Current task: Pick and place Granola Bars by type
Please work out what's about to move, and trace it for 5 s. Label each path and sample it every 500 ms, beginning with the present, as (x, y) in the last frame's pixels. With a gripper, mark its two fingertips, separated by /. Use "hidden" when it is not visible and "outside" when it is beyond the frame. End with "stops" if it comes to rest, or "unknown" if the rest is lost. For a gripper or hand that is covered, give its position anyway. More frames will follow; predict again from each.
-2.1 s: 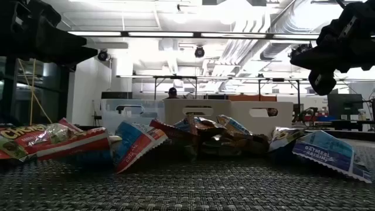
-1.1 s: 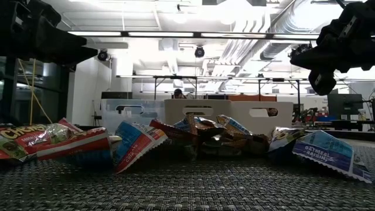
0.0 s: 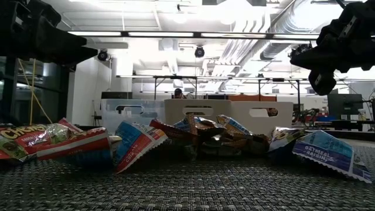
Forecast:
robot's left gripper: (96, 53)/(86, 43) (99, 54)/(92, 44) (99, 55)/(93, 39) (94, 15)/outside outside outside (85, 24)/(100, 7) (62, 50)/(80, 43) (40, 77)/(76, 73) (26, 117)/(79, 113) (8, 140)/(64, 139)

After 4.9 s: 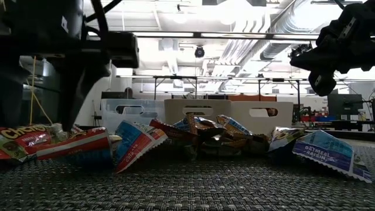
red and green Chewy bar: (36, 142) (36, 139) (36, 137) (35, 135) hidden hidden hidden hidden hidden hidden (154, 61)
robot's left gripper: (11, 135)/(67, 133) (10, 152)/(65, 150) (29, 152)/(51, 151) (43, 144)/(55, 143) (138, 38)/(145, 35) outside outside outside outside (151, 37)/(155, 37) (152, 61)/(156, 61)

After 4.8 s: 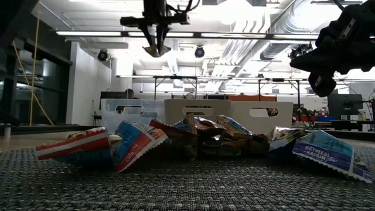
red and green Chewy bar: (156, 51) (150, 76) (138, 109) (135, 121) hidden hidden hidden hidden hidden hidden hidden
robot's left gripper: (156, 55)/(159, 55) (152, 81)/(156, 81) (143, 114)/(147, 114) (138, 123)/(146, 122) (146, 105)/(160, 102) (133, 29)/(145, 20) outside (92, 20)/(120, 5) (89, 91)/(129, 79) (72, 123)/(115, 113) (72, 137)/(117, 128)

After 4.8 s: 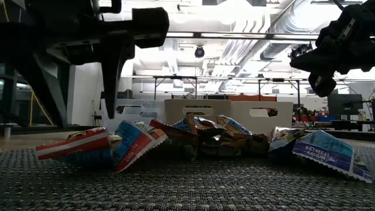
blue bar with red and white striped end: (81, 148) (73, 148) (66, 148) (55, 148) (52, 148) (55, 137) (87, 101) hidden hidden hidden hidden
blue and red chocolate chip bar: (137, 145) (130, 145) (124, 145) (117, 145) stops
blue bar with dark red end: (172, 138) (167, 139) (161, 139) (155, 139) stops
blue and purple oatmeal raisin bar: (328, 154) (319, 154) (311, 154) (305, 154) stops
robot's left gripper: (68, 128)/(112, 119) (84, 152)/(128, 142) (57, 161)/(105, 154) (47, 162)/(96, 156) (52, 162)/(89, 158) (68, 154)/(86, 152) (114, 99)/(129, 96) outside outside outside (151, 41)/(156, 41)

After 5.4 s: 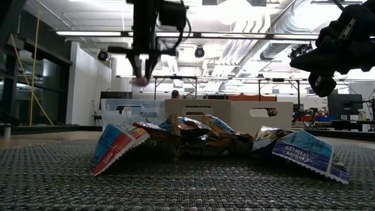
blue bar with red and white striped end: (140, 82) (133, 106) (133, 110) (129, 127) hidden hidden hidden hidden hidden hidden hidden
robot's left gripper: (141, 87)/(146, 87) (133, 111)/(139, 112) (135, 112)/(140, 113) (133, 113)/(149, 113) (144, 96)/(157, 94) (143, 51)/(157, 44) (107, 20)/(125, 8) (85, 45)/(114, 33) (106, 102)/(143, 89) (81, 124)/(123, 113) (91, 128)/(129, 118)

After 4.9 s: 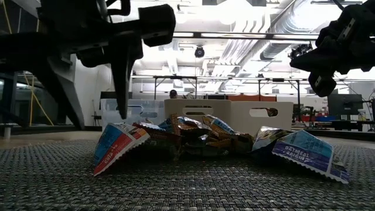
blue and red chocolate chip bar: (118, 147) (118, 147) (115, 146) (112, 146) (111, 145) (110, 145) hidden hidden hidden hidden hidden
blue bar with dark red end: (155, 140) (155, 140) (154, 140) (154, 141) (150, 142) (146, 143) (144, 143) stops
robot's left gripper: (89, 128)/(127, 118) (90, 132)/(127, 124) (84, 146)/(121, 137) (89, 154)/(126, 144) (94, 153)/(114, 147) (116, 143)/(127, 139) (153, 50)/(161, 43) outside outside outside outside

